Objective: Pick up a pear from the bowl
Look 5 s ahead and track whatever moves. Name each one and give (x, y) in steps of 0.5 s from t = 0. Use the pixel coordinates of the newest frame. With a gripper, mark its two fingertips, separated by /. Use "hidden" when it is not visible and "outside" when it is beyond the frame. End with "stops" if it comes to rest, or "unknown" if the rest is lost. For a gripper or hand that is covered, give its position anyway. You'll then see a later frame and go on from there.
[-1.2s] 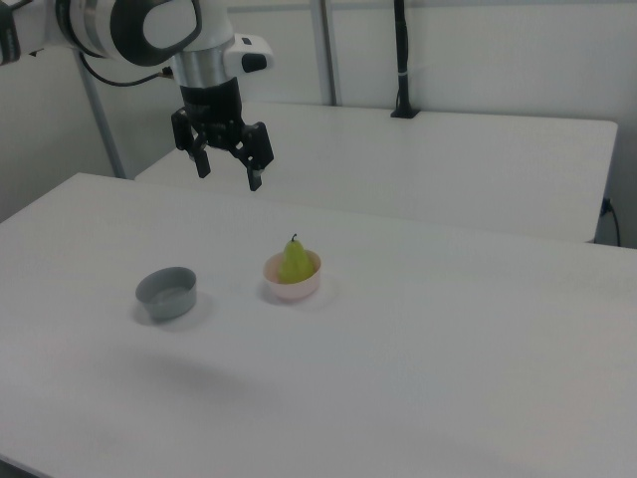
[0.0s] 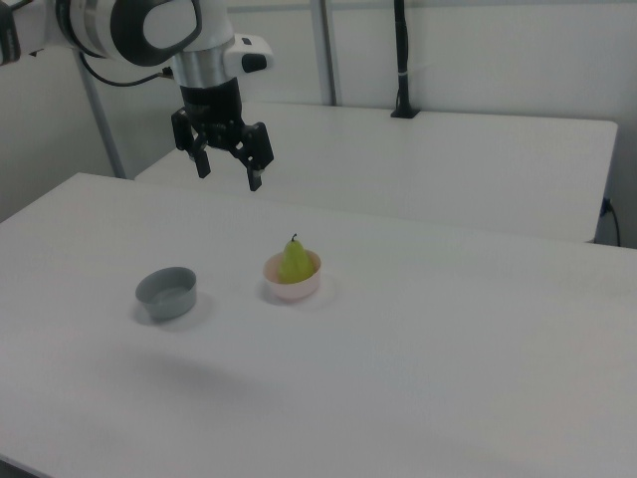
green pear: (295, 265) (295, 265) (295, 265) (295, 265) (295, 265) (294, 265) (294, 266) (295, 260) (300, 247) (304, 234) (309, 226)
gripper: (255, 188)/(209, 177) (279, 187)/(231, 180) (287, 198)/(241, 193) (296, 212)/(252, 209) (295, 237)/(257, 233) (306, 251)/(269, 250) (311, 263)/(274, 262) (308, 267)/(283, 267) (309, 267)/(283, 266) (317, 238)/(291, 238) (309, 208)/(283, 206)

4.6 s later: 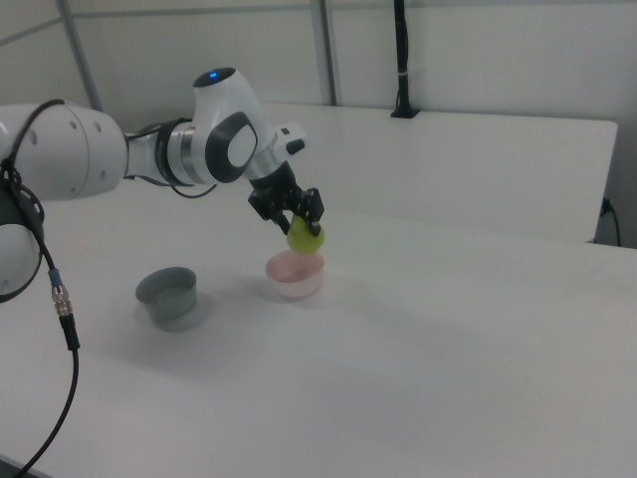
green pear: (305, 232) (309, 225) (314, 219) (320, 213) (357, 235) (394, 257) (413, 283) (415, 295) stops
gripper: (317, 233)/(291, 233) (306, 205)/(279, 203) (294, 202)/(264, 200) (338, 214)/(304, 213) (384, 227)/(350, 225) (413, 261)/(380, 257) (430, 287)/(398, 282) (430, 298)/(399, 292) (437, 296)/(392, 287) (430, 265)/(382, 256) (386, 227)/(338, 214)

